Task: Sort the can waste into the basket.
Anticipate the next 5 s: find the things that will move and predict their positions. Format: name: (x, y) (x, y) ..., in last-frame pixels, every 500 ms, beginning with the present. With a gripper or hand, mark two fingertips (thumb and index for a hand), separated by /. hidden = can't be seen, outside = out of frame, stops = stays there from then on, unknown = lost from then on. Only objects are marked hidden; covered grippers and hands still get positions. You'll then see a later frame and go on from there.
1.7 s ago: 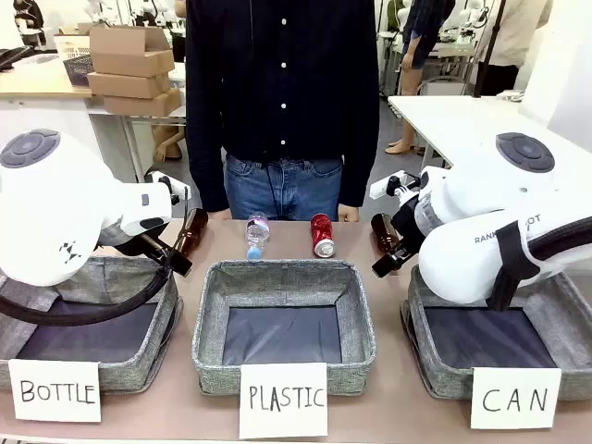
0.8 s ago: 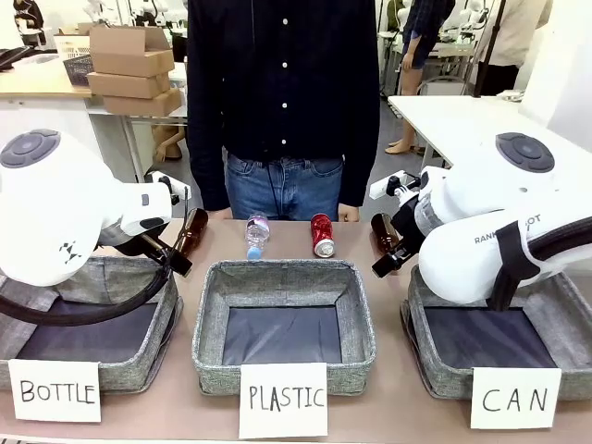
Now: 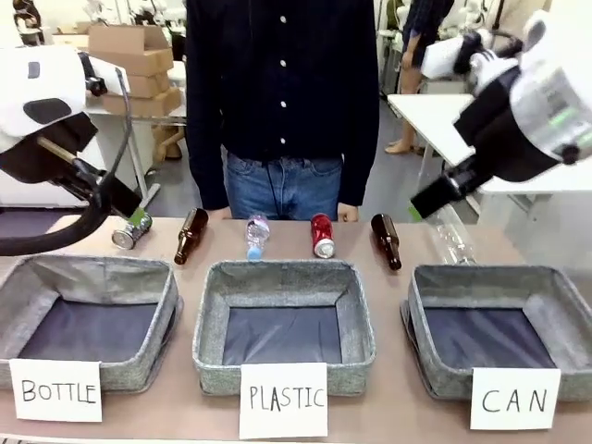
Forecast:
brown glass bottle: (191, 235) (191, 235) (191, 235) (191, 235) (219, 159) (258, 37) (247, 14) (115, 247) (89, 322) (94, 329) (99, 332)
hand on the left: (230, 222)/(224, 233) (235, 219)/(227, 227) (240, 215)/(231, 221) (227, 201)/(218, 209) (232, 169)/(208, 155) (270, 52)/(249, 23) (260, 12)/(244, 5) (129, 243)/(91, 248) (108, 279)/(55, 287) (149, 253)/(114, 262) (198, 227)/(186, 238)
robot's left gripper: (136, 219)/(90, 195) (142, 229)/(101, 208) (51, 168)/(55, 197) (13, 98)/(36, 159) (19, 104)/(37, 164) stops
robot's right gripper: (461, 186)/(413, 210) (463, 198)/(415, 214) (511, 174)/(487, 133) (589, 144)/outside (586, 154)/outside (546, 166)/(537, 106) (421, 208)/(384, 185) (419, 204)/(383, 181) (372, 215)/(339, 206) (340, 234)/(308, 232) (337, 237)/(312, 236)

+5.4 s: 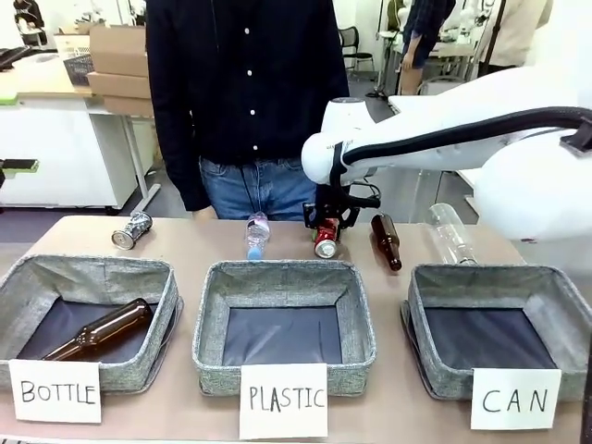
red can: (327, 236) (329, 230) (333, 224) (385, 218) (430, 226) (449, 244) (467, 262) (486, 279) (497, 262) (499, 272) (486, 344)
small plastic bottle with blue cap: (256, 235) (256, 235) (256, 235) (259, 160) (262, 145) (264, 202) (267, 259) (269, 317) (268, 328) stops
hand on the left: (216, 222)/(210, 233) (231, 218)/(223, 226) (258, 225)/(240, 233) (273, 157)/(246, 152) (273, 118)/(248, 107) (271, 134)/(252, 132) (268, 151)/(256, 157) (266, 167)/(259, 182) (227, 211)/(221, 223) (218, 222)/(212, 234) (218, 221)/(212, 232)
robot's right gripper: (329, 239)/(321, 239) (331, 239)/(322, 239) (332, 235)/(327, 235) (368, 229)/(363, 229) (455, 283)/(449, 284) (457, 286)/(450, 287) (457, 286)/(450, 287) (462, 298)/(455, 298) (474, 271)/(468, 270) (482, 281)/(464, 277) (495, 279)/(457, 271)

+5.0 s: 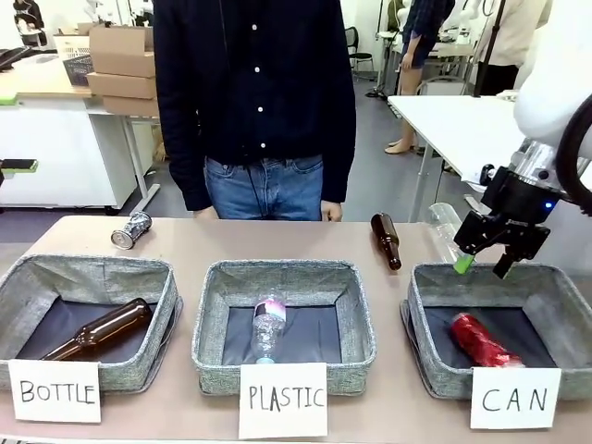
large clear plastic bottle: (451, 237) (451, 237) (397, 156) (342, 74) (298, 10) (294, 69) (284, 308) (290, 326) stops
hand on the left: (218, 221)/(212, 232) (233, 220)/(227, 231) (233, 220)/(227, 231) (234, 220)/(227, 231) (233, 219)/(227, 231) (229, 220)/(223, 231) (221, 219)/(215, 229) (219, 218)/(212, 228) (216, 220)/(209, 230) (211, 220)/(204, 231) (210, 220)/(204, 231)
hand on the right: (323, 220)/(329, 226) (359, 212)/(370, 217) (333, 137)/(347, 143) (307, 63)/(324, 69) (286, 4)/(305, 11) (285, 57)/(306, 68) (286, 277)/(308, 298) (301, 252)/(311, 272) (320, 198)/(321, 207) (320, 219)/(327, 224) (319, 220)/(325, 225)
robot's left gripper: (16, 102)/(36, 162) (16, 102)/(36, 162) (16, 102)/(36, 162) (16, 102)/(36, 162) (16, 102)/(36, 162) (16, 102)/(36, 162) (21, 106)/(37, 164) (115, 170)/(84, 189) (118, 222)/(83, 222) (121, 220)/(86, 219) (148, 226)/(117, 224)
robot's right gripper: (495, 279)/(457, 271) (494, 279)/(455, 271) (419, 206)/(405, 172) (416, 169)/(420, 122) (414, 178)/(413, 133) stops

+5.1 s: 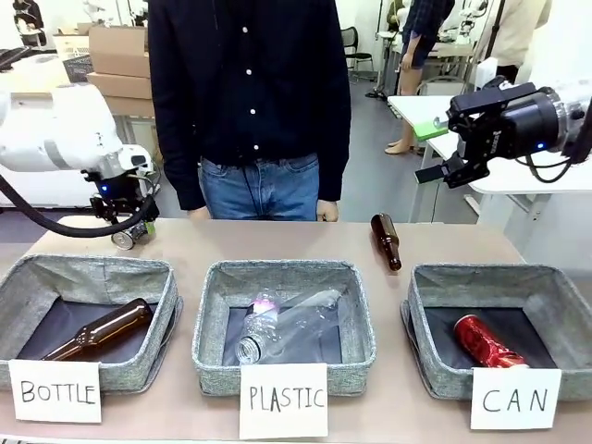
black and silver can: (131, 230) (131, 230) (133, 231) (133, 231) (124, 221) (74, 195) (59, 202) (217, 220) (376, 239) (393, 258) (410, 278)
brown glass bottle: (387, 241) (387, 241) (384, 241) (331, 182) (280, 96) (285, 14) stops
hand on the left: (210, 220)/(204, 231) (228, 220)/(221, 231) (231, 220)/(225, 231) stops
hand on the right: (318, 220)/(325, 226) (319, 217)/(328, 222) (360, 239)/(380, 240) (322, 182)/(333, 178) (274, 91)/(275, 86) (276, 8)/(274, 11) (274, 8)/(272, 13) (274, 7)/(275, 7) stops
robot's left gripper: (149, 230)/(118, 228) (148, 240)/(118, 239) (143, 239)/(123, 239) (140, 239)/(129, 238) (136, 232)/(124, 233) (81, 201)/(73, 202) (47, 214)/(42, 213) (119, 205)/(115, 203) (373, 257)/(371, 245) (470, 319)/(466, 306) (508, 325)/(501, 310)
robot's right gripper: (415, 177)/(414, 133) (415, 177)/(414, 133) (415, 177)/(414, 133) (415, 177)/(414, 133) (415, 177)/(414, 132) (415, 176)/(415, 131) (415, 176)/(415, 131) (444, 154)/(439, 113) outside outside outside

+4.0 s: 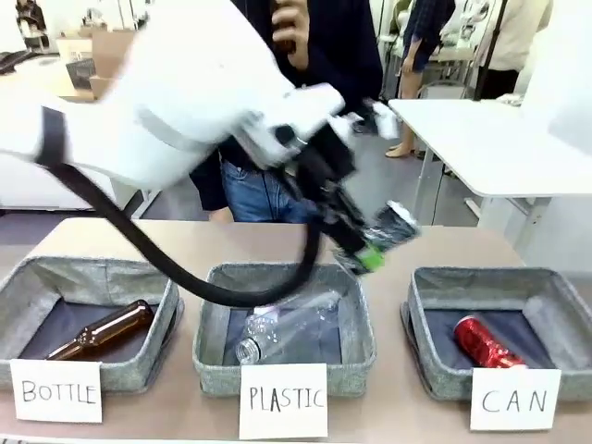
black and silver can: (376, 239) (393, 258) (410, 278) (427, 298) (444, 318) (461, 338) stops
brown glass bottle: (284, 17) (284, 16) (285, 16) (285, 16) (285, 15) (286, 15) (281, 16) (276, 16) (273, 15) (142, 135) (86, 247)
hand on the left: (233, 223)/(227, 234) (233, 223)/(227, 234) (233, 222)/(227, 233) (233, 222)/(227, 233) (233, 221)/(227, 233) (233, 221)/(227, 232) (243, 138)/(248, 145) (253, 55)/(269, 57) (259, 3)/(281, 3) (159, 154)/(130, 141) (114, 203)/(71, 198)
hand on the right: (275, 6)/(278, 2) (275, 6)/(277, 4) (275, 6)/(276, 6) (276, 7)/(276, 8) (276, 7)/(275, 10) (277, 7)/(275, 12) (278, 7)/(270, 11) (279, 6)/(266, 10) (289, 4)/(282, 19) (328, 175)/(332, 182) (331, 219)/(337, 222)
robot's left gripper: (373, 257)/(371, 245) (470, 319)/(466, 306) (508, 325)/(501, 310) (502, 312)/(490, 286) (501, 319)/(485, 282) (483, 313)/(467, 275) (362, 180)/(343, 163) (126, 110)/(114, 120) outside outside outside
robot's right gripper: outside outside outside outside outside outside outside outside (470, 140)/(469, 84) (457, 122)/(460, 60) (459, 125)/(461, 64)

